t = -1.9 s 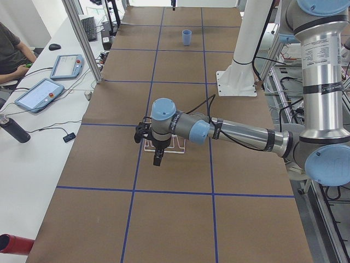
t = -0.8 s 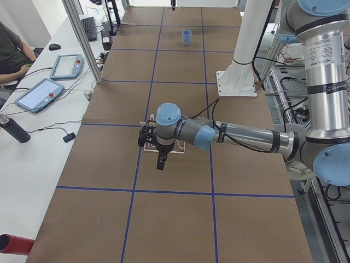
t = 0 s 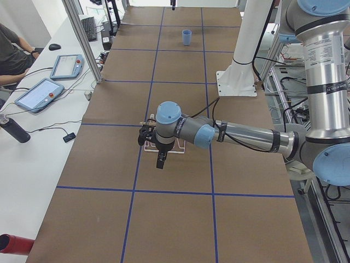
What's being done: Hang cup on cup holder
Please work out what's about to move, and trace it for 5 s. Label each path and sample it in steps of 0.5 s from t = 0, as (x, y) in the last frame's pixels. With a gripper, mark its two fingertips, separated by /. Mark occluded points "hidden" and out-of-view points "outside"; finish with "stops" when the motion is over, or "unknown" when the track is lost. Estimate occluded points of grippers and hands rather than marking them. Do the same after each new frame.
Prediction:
light blue cup: (186, 38) (186, 38) (186, 38) (186, 38) (186, 38) (186, 38) (186, 38) (184, 35) (180, 32) (176, 29) (176, 28)
robot's left gripper: (160, 166)/(165, 150) (160, 165)/(164, 148) (161, 167)/(165, 150) (161, 168)/(165, 151) (161, 168)/(165, 151) (161, 168)/(165, 151) (161, 167)/(165, 150) (161, 167)/(165, 150) (156, 153)/(160, 137) (149, 118)/(149, 101) (150, 91)/(148, 74)
robot's right gripper: (173, 12)/(171, 7) (174, 11)/(172, 7) (174, 15)/(173, 11) (178, 24)/(176, 21) (186, 30)/(183, 27) (187, 33)/(184, 30) (186, 34)/(184, 32) (186, 33)/(186, 33) (183, 28)/(183, 28) (176, 26)/(176, 26) (175, 25)/(175, 26)

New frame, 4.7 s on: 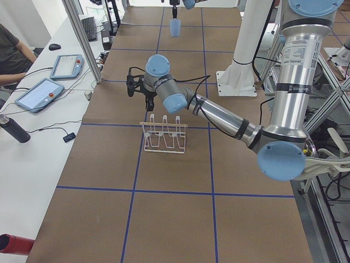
robot's left gripper: (148, 109)/(147, 92) (153, 84)/(151, 68) (163, 69)/(159, 54) (169, 66)/(166, 51) (170, 62)/(165, 47) (179, 51)/(174, 38) (181, 47)/(177, 34) (180, 44)/(175, 31) (181, 43)/(175, 31) stops
robot's right gripper: (175, 25)/(175, 25) (177, 27)/(177, 27) (180, 27)/(180, 27) (180, 29)/(180, 30) (181, 35)/(181, 35) (180, 36)/(180, 36) (181, 33)/(181, 34) (183, 31)/(183, 32) (184, 31)/(184, 32) (184, 33)/(184, 33) (186, 34)/(186, 34)

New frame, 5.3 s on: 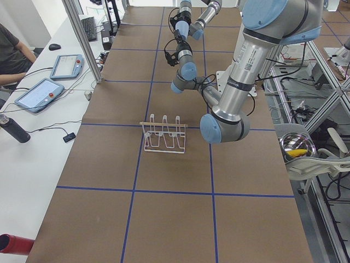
light blue cup: (182, 29) (175, 33) (167, 36) (157, 44) (142, 63) (135, 80) (142, 93) (148, 104) (150, 110) (151, 114) (153, 118)
robot's left gripper: (182, 41)/(177, 30) (182, 40)/(178, 31) (179, 41)/(175, 32) (157, 52)/(154, 40) (138, 67)/(137, 54) (132, 83)/(133, 72) (140, 95)/(142, 85) (144, 105)/(147, 96) (146, 111)/(148, 102) (148, 115)/(150, 106) (147, 119)/(149, 111)
robot's right gripper: (185, 34)/(186, 34) (184, 33)/(185, 35) (179, 21)/(183, 32) (177, 22)/(178, 33) (170, 26)/(168, 31) (165, 26)/(163, 26) (162, 24)/(159, 21) (161, 21)/(159, 18) stops

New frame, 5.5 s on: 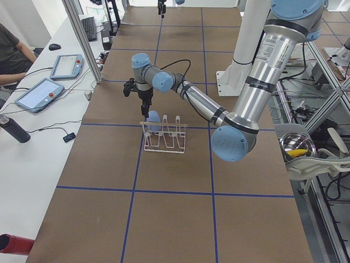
robot's left gripper: (147, 117)/(150, 105) (147, 113)/(151, 101) (140, 134)/(147, 121) (146, 158)/(151, 142) (151, 162)/(157, 146) (153, 160)/(158, 144) (153, 162)/(158, 146) (154, 163)/(160, 147) (154, 156)/(160, 140) (151, 139)/(158, 124) (153, 135)/(159, 119)
robot's right gripper: (163, 20)/(160, 17) (163, 18)/(160, 15) (166, 9)/(164, 5) (170, 6)/(168, 1) stops

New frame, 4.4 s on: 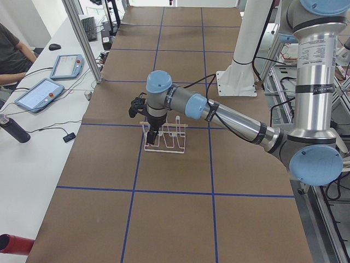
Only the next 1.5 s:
robot's left gripper: (152, 143)/(159, 127) (152, 136)/(158, 120) (163, 137)/(167, 121) (166, 146)/(170, 129)

